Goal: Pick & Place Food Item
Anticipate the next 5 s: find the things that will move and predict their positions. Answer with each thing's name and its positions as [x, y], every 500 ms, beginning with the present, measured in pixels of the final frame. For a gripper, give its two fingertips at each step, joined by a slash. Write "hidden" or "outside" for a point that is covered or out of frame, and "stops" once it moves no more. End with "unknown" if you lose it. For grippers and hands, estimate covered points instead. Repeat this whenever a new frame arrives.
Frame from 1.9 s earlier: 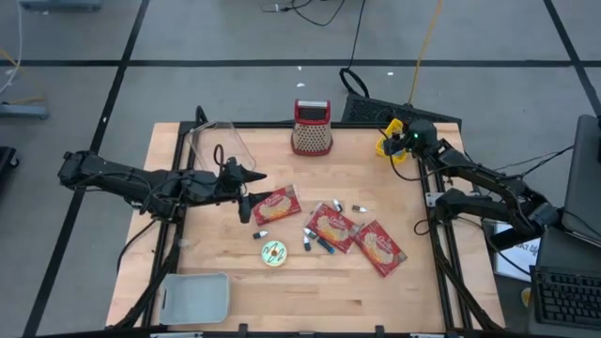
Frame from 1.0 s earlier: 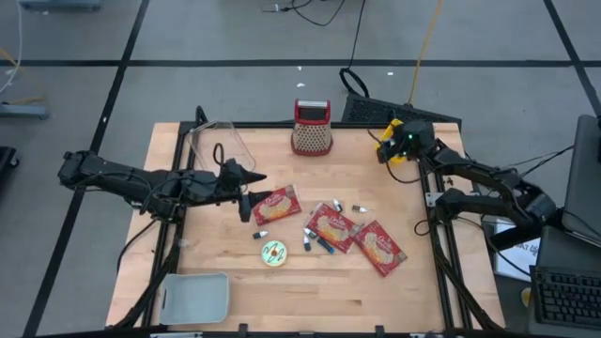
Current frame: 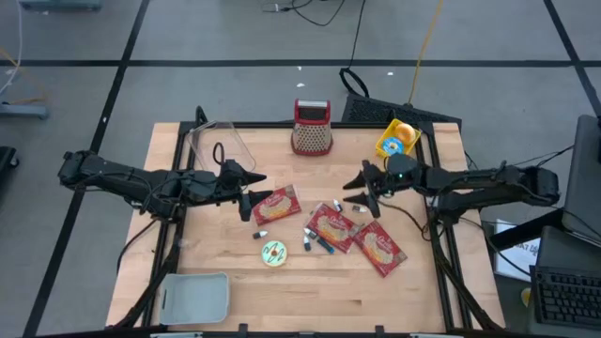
pale green iced donut: [273, 253] [273, 253] [273, 253] [273, 253] [273, 253] [273, 253] [276, 244] [277, 239] [277, 238] [278, 241] [280, 242]
robot's left gripper: [267, 176]/[273, 190] [267, 176]/[273, 191] [267, 179]/[273, 191] [279, 221]/[283, 238] [276, 257]/[278, 274] [275, 270]/[277, 288] [273, 264]/[276, 281] [277, 250]/[280, 266] [279, 236]/[281, 248] [280, 240]/[282, 252] [282, 242]/[284, 254]
robot's right gripper: [343, 198]/[342, 188] [365, 209]/[361, 199] [381, 212]/[376, 202] [388, 220]/[383, 210] [383, 220]/[378, 210] stops

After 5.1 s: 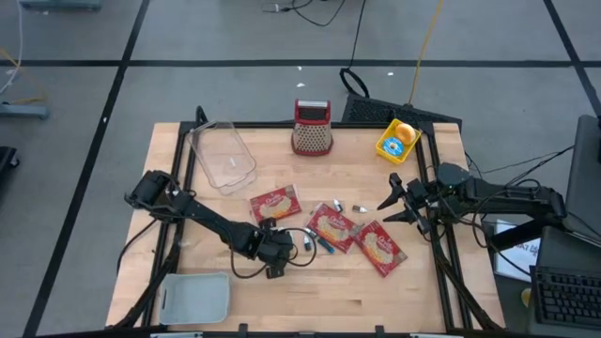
pale green iced donut: [281, 242] [304, 235] [318, 234] [313, 231] [313, 226] [314, 228] [315, 230] [316, 229] [317, 226] [318, 222] [327, 207]
robot's left gripper: [283, 242]/[285, 253] [304, 236]/[305, 241] [320, 240]/[320, 245] [314, 235]/[314, 239] [315, 228]/[316, 232] [315, 234]/[315, 237] [315, 234]/[315, 238] [315, 233]/[315, 237] [314, 225]/[314, 239] [297, 204]/[295, 223] [276, 201]/[275, 218]
robot's right gripper: [383, 219]/[378, 210] [377, 218]/[371, 208] [365, 220]/[360, 208] [334, 232]/[330, 214] [320, 232]/[317, 219] [319, 232]/[316, 221] [321, 238]/[316, 223] [319, 233]/[318, 228] [319, 231]/[318, 229] [319, 223]/[319, 222] [332, 209]/[332, 208]

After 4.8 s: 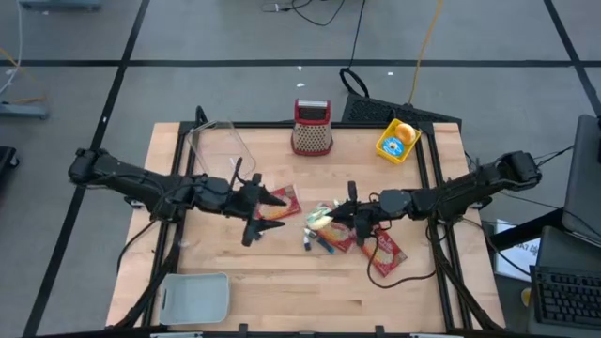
pale green iced donut: [319, 219] [339, 190] [369, 146] [393, 137] [400, 140] stops
robot's left gripper: [287, 203]/[286, 222] [258, 195]/[257, 211] [253, 197]/[252, 212] stops
robot's right gripper: [326, 217]/[326, 216] [343, 191]/[343, 190] [370, 149]/[370, 148] [398, 134]/[398, 133] [402, 142]/[403, 141] [399, 141]/[402, 139] [395, 144]/[403, 138] [395, 144]/[404, 139] [388, 146]/[398, 143] [375, 149]/[383, 145] [362, 161]/[367, 156]

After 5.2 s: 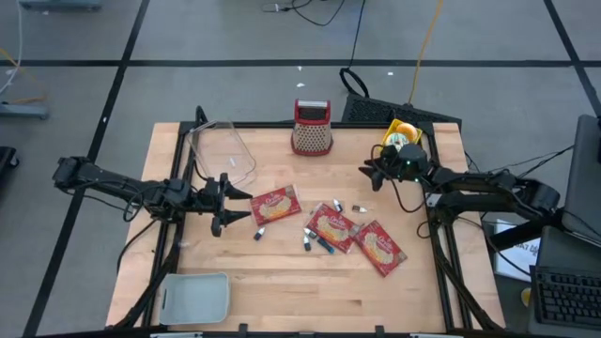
small brown tube with white cap: [360, 208] [360, 208] [360, 208] [360, 208] [360, 209] [360, 209] [358, 205] [348, 200] [348, 208] [348, 214] [348, 214]
robot's left gripper: [253, 197]/[252, 213] [253, 197]/[252, 213] [253, 197]/[252, 213] [253, 197]/[252, 213] [253, 197]/[252, 213] [251, 192]/[249, 207] [252, 190]/[248, 204] [266, 186]/[268, 197] [294, 198]/[297, 211] [329, 207]/[333, 224] [339, 204]/[343, 220]
robot's right gripper: [359, 167]/[363, 162] [351, 186]/[353, 179] [356, 213]/[356, 204] [361, 214]/[361, 204] [358, 215]/[359, 205] [360, 212]/[360, 207] [356, 206]/[357, 202] [347, 202]/[347, 198] [345, 208]/[345, 205] [346, 217]/[345, 213] [346, 217]/[345, 213]

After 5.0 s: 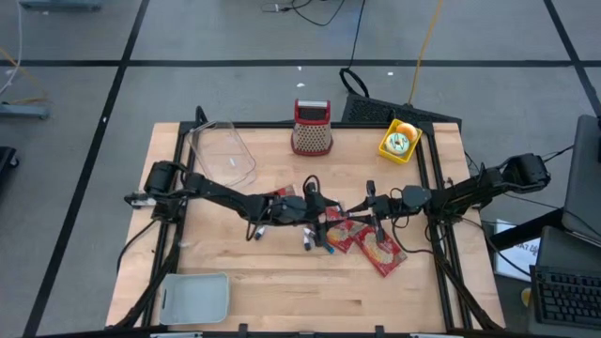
small brown tube with white cap: [348, 214] [348, 214] [348, 214] [348, 214] [348, 214] [347, 211] [339, 213] [324, 239] [280, 262] [238, 282] hidden
robot's left gripper: [339, 204]/[343, 220] [341, 205]/[345, 221] [344, 206]/[347, 222] [344, 204]/[348, 220] [345, 208]/[347, 216] [345, 208]/[346, 212] [337, 208]/[338, 213] [325, 234]/[325, 238] [282, 259]/[283, 262] [236, 282]/[237, 285] [210, 285]/[212, 287]

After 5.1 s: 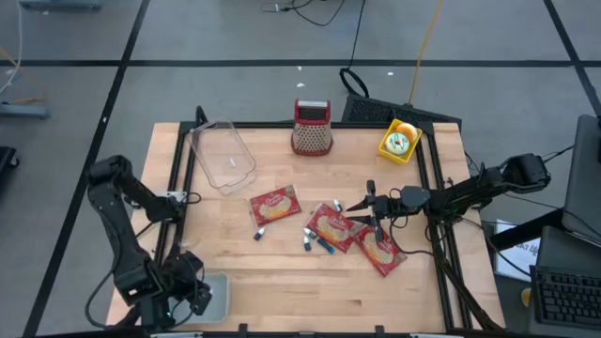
robot's left gripper: [207, 286]/[210, 288] [211, 295]/[214, 298] [209, 291]/[216, 297] [227, 269]/[233, 276] [254, 217]/[261, 227] [302, 237]/[301, 250] [299, 200]/[300, 210] stops
robot's right gripper: [346, 218]/[345, 212] [346, 217]/[345, 212] [346, 218]/[345, 212] [346, 215]/[345, 209] [345, 208]/[346, 202] [345, 212]/[347, 200] [343, 207]/[347, 195] [336, 214]/[339, 202] stops

